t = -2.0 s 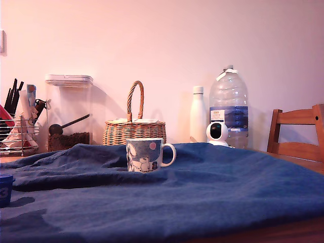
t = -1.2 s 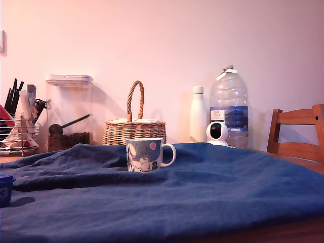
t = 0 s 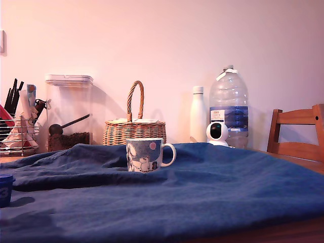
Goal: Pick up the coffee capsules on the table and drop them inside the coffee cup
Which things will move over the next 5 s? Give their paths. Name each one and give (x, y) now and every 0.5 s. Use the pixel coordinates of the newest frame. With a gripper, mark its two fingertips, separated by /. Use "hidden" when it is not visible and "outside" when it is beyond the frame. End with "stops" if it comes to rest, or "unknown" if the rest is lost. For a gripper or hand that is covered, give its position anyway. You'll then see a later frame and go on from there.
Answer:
blue coffee capsule: (2, 191) (2, 191) (2, 191) (2, 191) (2, 191) (2, 191) (2, 191) (2, 191) (2, 191) (5, 190) (21, 173)
gripper: outside outside outside outside outside outside/(8, 175) outside/(15, 189) outside/(19, 192) outside/(16, 193) outside/(13, 194) (18, 184)/(29, 182)

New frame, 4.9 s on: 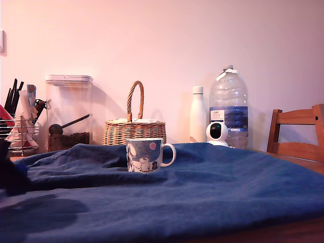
blue coffee capsule: (16, 179) (41, 149) (54, 115) (60, 96) (78, 88) (114, 100) (141, 111) (142, 127) (142, 130) hidden hidden
gripper: (13, 186)/(25, 183) (41, 158)/(50, 156) (56, 107)/(65, 103) (57, 105)/(66, 101) (81, 88)/(89, 84) (116, 103)/(124, 100) (141, 116)/(149, 114) (142, 134)/(150, 133) (140, 135)/(150, 134) (137, 136)/(153, 134) (142, 127)/(146, 127)

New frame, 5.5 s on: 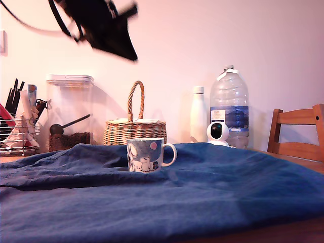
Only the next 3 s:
gripper: (134, 57)/(134, 57) (116, 69)/(116, 69) (81, 78)/(81, 78) (39, 117)/(40, 117) (7, 135)/(7, 135) outside outside

